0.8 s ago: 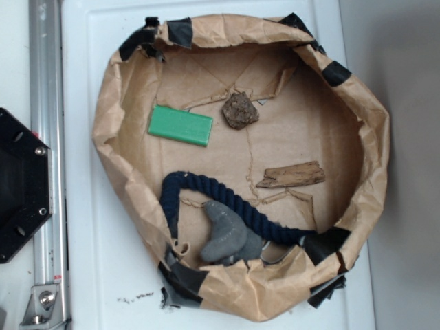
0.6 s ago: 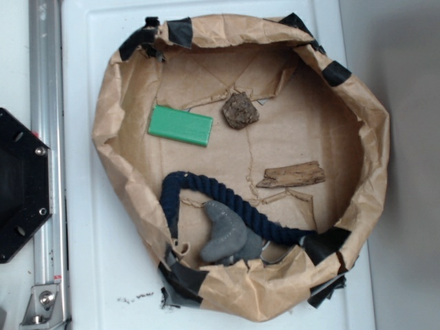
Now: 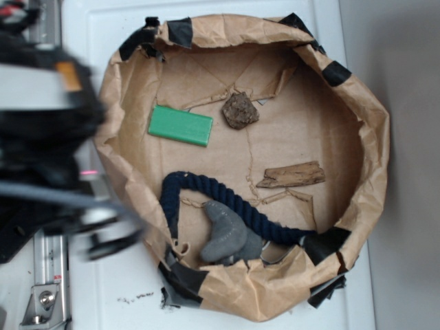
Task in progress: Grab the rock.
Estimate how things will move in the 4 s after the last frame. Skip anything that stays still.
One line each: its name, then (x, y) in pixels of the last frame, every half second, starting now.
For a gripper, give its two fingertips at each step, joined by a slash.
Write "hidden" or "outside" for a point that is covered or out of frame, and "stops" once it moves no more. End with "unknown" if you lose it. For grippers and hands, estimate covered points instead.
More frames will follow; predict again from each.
black robot gripper: (96, 213)/(69, 120) (180, 193)/(157, 105) (230, 181)/(210, 96) (250, 172)/(233, 91) (248, 153)/(234, 83) (248, 146)/(234, 82) (247, 138)/(236, 93) (243, 131)/(235, 99) (249, 129)/(239, 96)

